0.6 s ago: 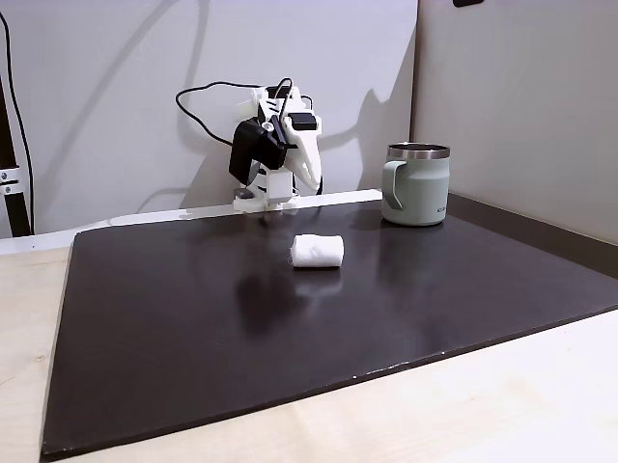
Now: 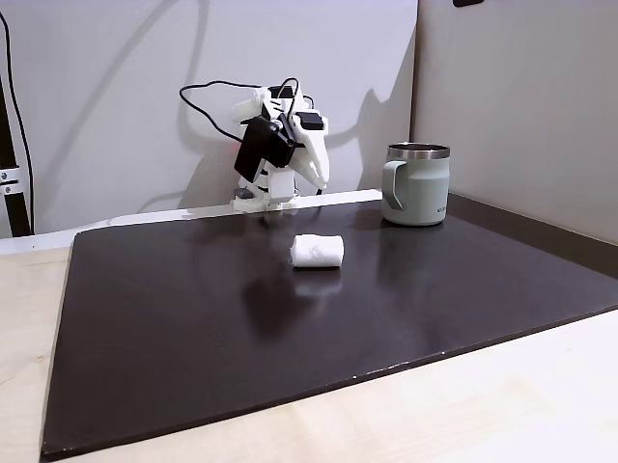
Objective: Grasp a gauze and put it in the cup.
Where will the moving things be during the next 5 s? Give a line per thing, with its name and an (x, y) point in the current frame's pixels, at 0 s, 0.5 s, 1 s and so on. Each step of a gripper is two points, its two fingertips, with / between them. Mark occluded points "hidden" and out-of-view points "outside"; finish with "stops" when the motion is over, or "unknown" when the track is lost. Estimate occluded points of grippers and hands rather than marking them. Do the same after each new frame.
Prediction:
white gauze roll: (317, 251) (317, 251) (317, 251) (317, 251) (317, 251) (317, 251) (317, 250) (349, 197) (382, 145) (408, 105) (409, 115)
white robot gripper: (323, 188)/(318, 187) (322, 182)/(316, 181) (321, 176)/(314, 174) (318, 173)/(312, 173) (309, 192)/(308, 196) (310, 235)/(308, 222) (310, 267)/(309, 251) (347, 214)/(340, 204) (383, 160)/(371, 156) (413, 119)/(397, 120) (416, 128)/(404, 127)

